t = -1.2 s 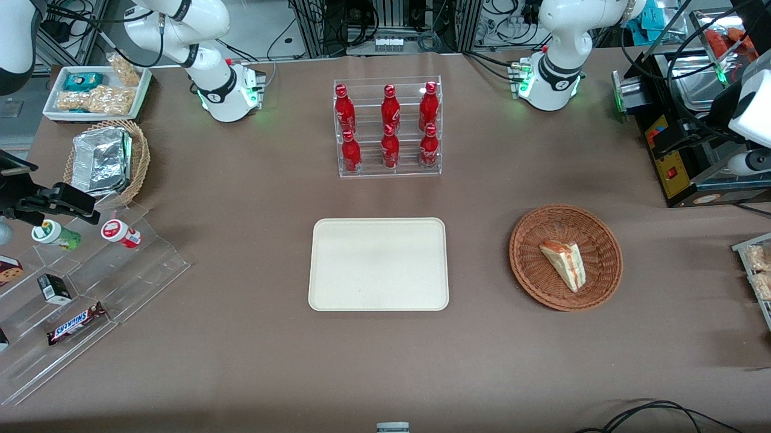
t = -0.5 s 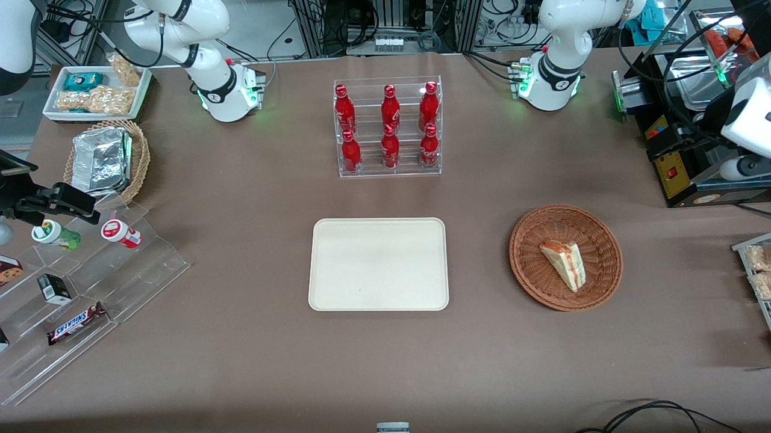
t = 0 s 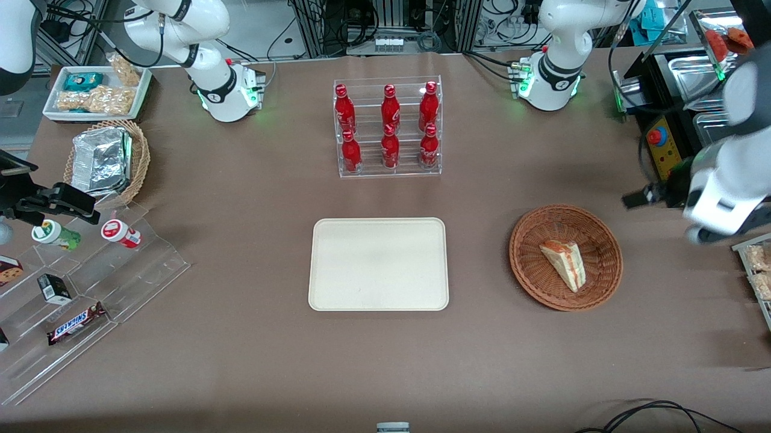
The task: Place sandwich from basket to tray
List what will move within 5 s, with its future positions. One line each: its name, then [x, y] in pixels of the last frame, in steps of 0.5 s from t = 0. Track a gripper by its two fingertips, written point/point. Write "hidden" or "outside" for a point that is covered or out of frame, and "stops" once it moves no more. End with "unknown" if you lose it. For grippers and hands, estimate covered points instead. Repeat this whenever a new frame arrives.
triangular sandwich: [565, 263] [565, 263] [565, 263] [565, 263] [565, 264] [560, 264] [526, 257] [441, 255] [399, 256] [383, 254] [382, 254]
gripper: [627, 201]/[668, 186] [593, 244]/[623, 225] [571, 253]/[597, 234] [560, 259]/[585, 240] [552, 266]/[573, 248] [562, 259]/[568, 254] [523, 246]/[528, 244] [437, 240]/[443, 239] [394, 244]/[399, 243] [380, 242]/[389, 242] [371, 249]/[402, 245]

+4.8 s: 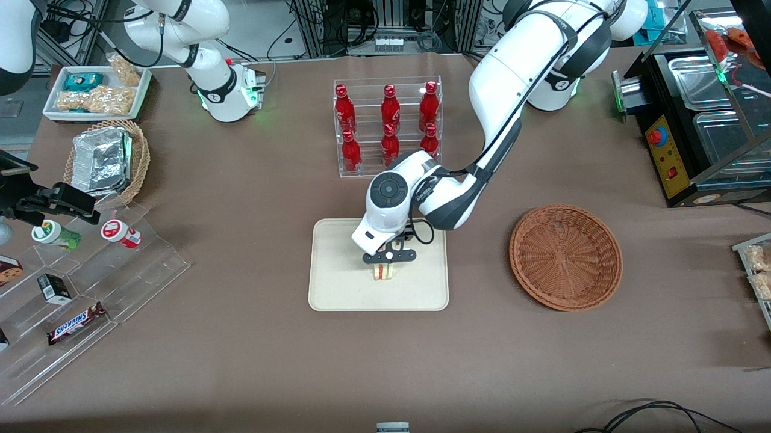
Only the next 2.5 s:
gripper: [375, 244]/[396, 243] [386, 252]/[420, 245] [480, 238]/[520, 224] [606, 192]/[651, 178] [652, 149]/[698, 137] [656, 141]/[708, 132]

